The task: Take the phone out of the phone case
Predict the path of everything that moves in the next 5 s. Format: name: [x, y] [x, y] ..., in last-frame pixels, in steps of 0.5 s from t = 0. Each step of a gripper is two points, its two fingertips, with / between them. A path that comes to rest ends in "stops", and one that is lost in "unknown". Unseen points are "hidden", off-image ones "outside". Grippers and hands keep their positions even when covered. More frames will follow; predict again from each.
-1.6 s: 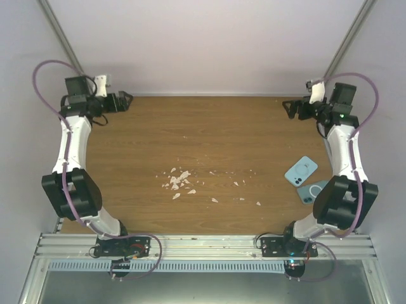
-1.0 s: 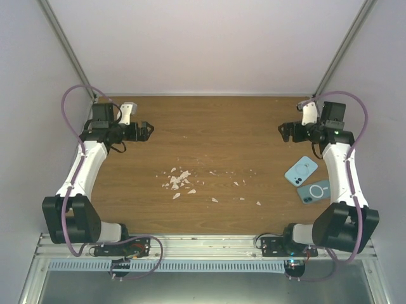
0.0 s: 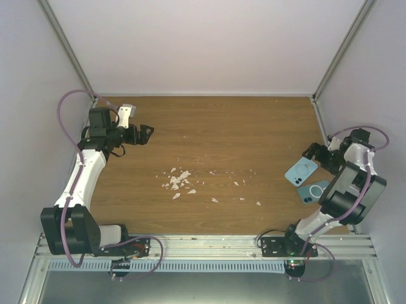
light blue phone case: [301, 171] [295, 170] [289, 168] [284, 167] [275, 169] [274, 174] [281, 180] [280, 180] [279, 180] stops
phone with black screen: [301, 171] [295, 170] [289, 168] [284, 167] [275, 169] [274, 174] [281, 180] [280, 180] [279, 180] stops
robot's right gripper: [303, 155]/[321, 165] [298, 159]/[316, 171] [289, 154]/[306, 163] [267, 152]/[284, 155] [248, 162]/[263, 158] [246, 178]/[256, 170] [261, 186]/[276, 178] [274, 184]/[293, 179] [271, 185]/[289, 180] [267, 182]/[285, 176] [268, 181]/[287, 177]

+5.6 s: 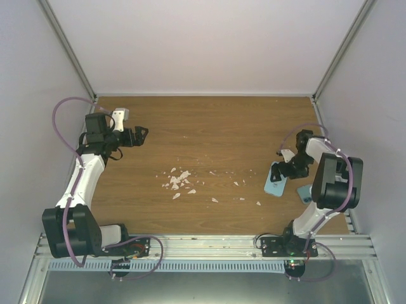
light blue phone case: [276, 179] [269, 179] [263, 179] [263, 177] [260, 169] [240, 161] [220, 159] [209, 168] [203, 175] [202, 178] [202, 179]
phone with black screen: [276, 179] [269, 179] [263, 179] [263, 177] [260, 169] [240, 161] [220, 159] [209, 168] [203, 175] [202, 178] [202, 179]
robot's left gripper: [127, 130]/[147, 130] [126, 129]/[146, 130] [126, 130]/[146, 130] [122, 128]/[143, 127] [121, 127]/[142, 125] [159, 124]/[172, 133] [178, 140]/[175, 167] [189, 157]/[181, 172] [191, 165]/[184, 173] [189, 174]/[188, 176] [189, 171]/[188, 173]
robot's right gripper: [271, 181]/[290, 179] [261, 178]/[278, 171] [255, 185]/[270, 172] [258, 185]/[271, 175] [254, 174]/[267, 163] [233, 151]/[243, 138] [217, 167]/[221, 153] [207, 176]/[209, 161] [203, 183]/[203, 169] [202, 189]/[200, 175] [214, 165]/[216, 143]

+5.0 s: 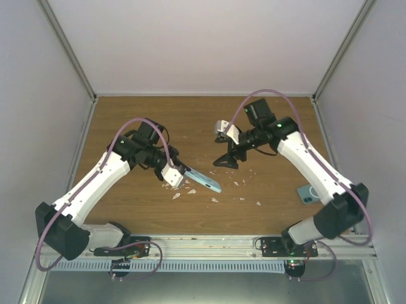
light blue phone case: [202, 179] [209, 168] [205, 162] [207, 154] [215, 126] [226, 86] [229, 76] [230, 77] [227, 81] [227, 89] [224, 107]
phone with black screen: [202, 179] [209, 168] [205, 162] [207, 154] [215, 126] [226, 86] [229, 76] [230, 77] [227, 81] [227, 89] [224, 107]
robot's left gripper: [189, 171]/[188, 173] [195, 162]/[194, 165] [197, 159]/[196, 161] [199, 152]/[198, 154] [185, 96]/[192, 117] [178, 69]/[186, 82] [200, 87]/[204, 96] [218, 104]/[220, 109] [224, 102]/[225, 105] [225, 105]/[225, 106] [216, 127]/[216, 128]
robot's right gripper: [214, 164]/[216, 142] [220, 166]/[222, 147] [215, 174]/[216, 162] [215, 162]/[215, 160] [219, 134]/[220, 132] [229, 92]/[230, 91] [228, 88]/[228, 87] [229, 85]/[229, 85] [225, 90]/[225, 89] [225, 93]/[224, 91] [223, 106]/[223, 100]

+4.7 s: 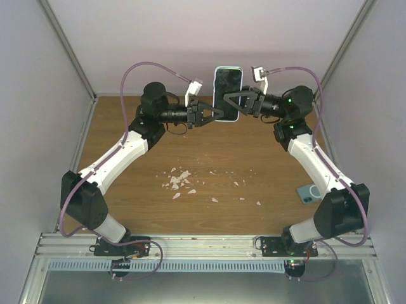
light blue phone case: [227, 94] [221, 116] [219, 120] [218, 122] stops
phone with black screen: [227, 94] [221, 116] [219, 120] [218, 122] stops
robot's left gripper: [223, 113]/[223, 114] [213, 132]/[213, 133] [211, 137]/[211, 138] [209, 138]/[209, 140] [205, 139]/[205, 141] [196, 128]/[197, 134] [197, 132]/[197, 137] [200, 134]/[201, 137] stops
robot's right gripper: [224, 97]/[223, 93] [223, 114]/[223, 108] [221, 122]/[220, 117] [214, 125]/[214, 122] [214, 123]/[213, 121] [217, 120]/[216, 120] stops

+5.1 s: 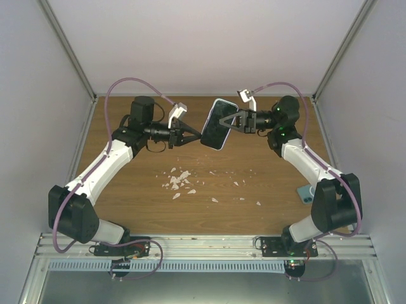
light blue phone case: [219, 124] [216, 127] [210, 130] [209, 132] [208, 133] [207, 133] [200, 127] [192, 129] [185, 131] [183, 132] [181, 134]
phone with black screen: [219, 124] [216, 127] [210, 130] [209, 132] [208, 133] [207, 133] [200, 127] [192, 127] [186, 129] [184, 130] [182, 132]
robot's left gripper: [201, 136]/[201, 136] [200, 139]/[200, 139] [201, 137]/[201, 139] [201, 136]/[201, 140] [203, 140]/[203, 141] [203, 138]/[203, 138] [195, 132]/[195, 131] [187, 133]/[187, 132] [184, 135]/[185, 134] stops
robot's right gripper: [219, 122]/[218, 122] [215, 126]/[214, 125] [209, 129]/[209, 129] [206, 133]/[206, 132] [205, 134]/[205, 133] [209, 127]/[204, 123] [214, 112]/[219, 103] [196, 127]/[205, 111] [186, 138]/[193, 121] [184, 141]/[191, 124] [186, 139]/[190, 125]

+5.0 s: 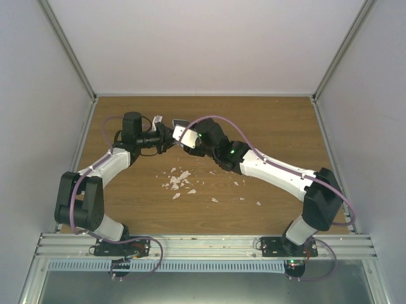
light blue phone case: [181, 134] [181, 134] [181, 137] [184, 139] [183, 139] [190, 136] [193, 141] [195, 137] stops
phone with black screen: [182, 132] [182, 132] [182, 135] [185, 134] [190, 132] [202, 126] [208, 124] stops
robot's left gripper: [184, 136]/[184, 135] [184, 136]/[184, 134] [183, 139]/[184, 138] [182, 143]/[183, 141] [180, 144]/[181, 142] [187, 142]/[188, 141] [189, 146]/[191, 145] [192, 141]/[193, 141] [195, 139]/[196, 138] [191, 140]/[196, 138] [177, 129]/[189, 124]
robot's right gripper: [185, 139]/[190, 125] [186, 136]/[188, 131] [187, 135]/[187, 133] [188, 132]/[188, 130] [193, 128]/[194, 126] [203, 123]/[204, 121] [212, 120]/[213, 118] [212, 121]/[213, 119] [211, 120]/[212, 118] [211, 120]/[212, 118] [212, 116]/[213, 114]

